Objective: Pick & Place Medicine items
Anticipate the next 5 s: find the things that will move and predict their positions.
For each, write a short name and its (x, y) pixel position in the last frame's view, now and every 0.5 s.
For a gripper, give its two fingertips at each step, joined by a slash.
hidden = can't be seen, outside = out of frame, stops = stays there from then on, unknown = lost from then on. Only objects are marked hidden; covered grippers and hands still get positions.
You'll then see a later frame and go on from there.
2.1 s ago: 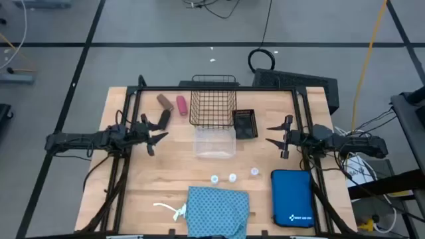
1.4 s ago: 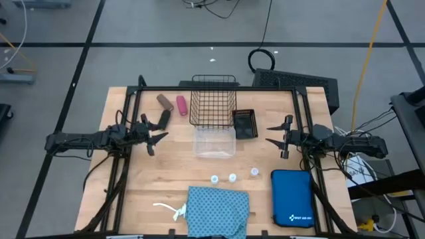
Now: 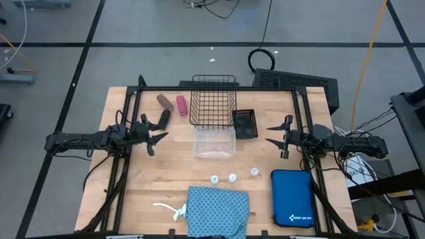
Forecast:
robot's left gripper: (167, 127)/(169, 133) (167, 127)/(169, 133) (167, 127)/(169, 133) (167, 127)/(169, 133) (167, 127)/(169, 133) (167, 127)/(169, 133) (167, 127)/(169, 133) (166, 124)/(168, 130) (166, 123)/(167, 129) (163, 117)/(165, 121) (159, 111)/(165, 117)

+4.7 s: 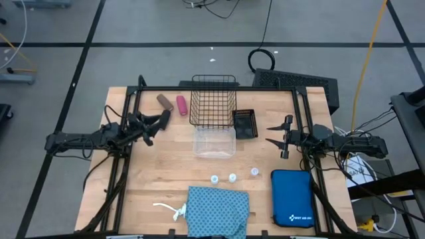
robot's left gripper: (162, 116)/(165, 121) (157, 109)/(165, 115) (156, 116)/(166, 120) (159, 120)/(168, 124) (159, 118)/(168, 121) (160, 118)/(168, 121) stops

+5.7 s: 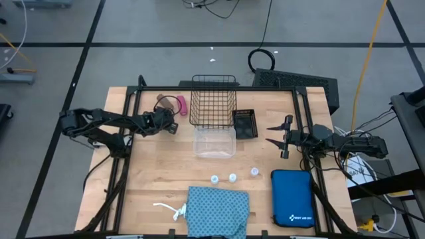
black bandage roll: hidden (167, 116) (173, 116) (182, 115) (188, 128) (211, 140) (215, 144) (214, 146) (213, 147) stops
robot's left gripper: (163, 118)/(169, 120) (166, 117)/(170, 119) (170, 114)/(174, 116) (184, 115)/(186, 119) (191, 129)/(191, 135) (213, 139)/(213, 146) (218, 142)/(219, 148) (214, 144)/(215, 149) (213, 145)/(213, 151) stops

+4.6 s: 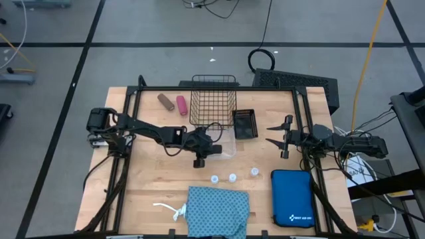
robot's left gripper: (212, 147)/(212, 153) (212, 147)/(212, 153) (212, 146)/(212, 153) (212, 144)/(212, 153) (213, 141)/(213, 150) (199, 129)/(200, 137) (185, 119)/(187, 125) (179, 116)/(180, 120) (170, 110)/(172, 112) (162, 103)/(165, 103) (158, 98)/(167, 98)

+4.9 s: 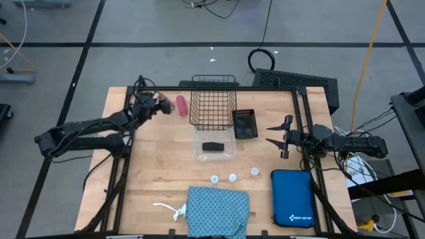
brown bandage roll: (166, 102) (166, 102) hidden hidden (174, 119) (174, 119) (174, 119) (174, 118) hidden hidden hidden
robot's left gripper: (158, 98)/(166, 99) (159, 97)/(169, 97) (165, 101)/(175, 102) (166, 113)/(175, 117) (166, 119)/(175, 122) (167, 120)/(177, 121) (171, 121)/(180, 123) (166, 123)/(174, 127) (170, 116)/(179, 120) stops

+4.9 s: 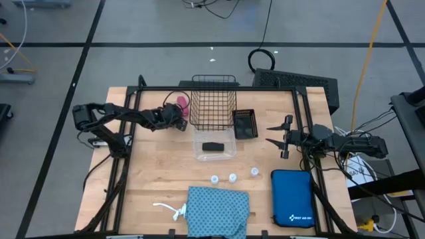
brown bandage roll: hidden hidden hidden (175, 116) (185, 118) (201, 131) (212, 144) (214, 146) (214, 147) (216, 149) (217, 153)
robot's left gripper: (171, 118)/(180, 121) (171, 117)/(179, 120) (172, 118)/(177, 120) (171, 116)/(175, 118) (190, 118)/(193, 122) (208, 129)/(209, 135) (216, 144)/(217, 149) (216, 147)/(216, 152) (216, 146)/(217, 152) (215, 142)/(217, 152) (215, 142)/(217, 152)

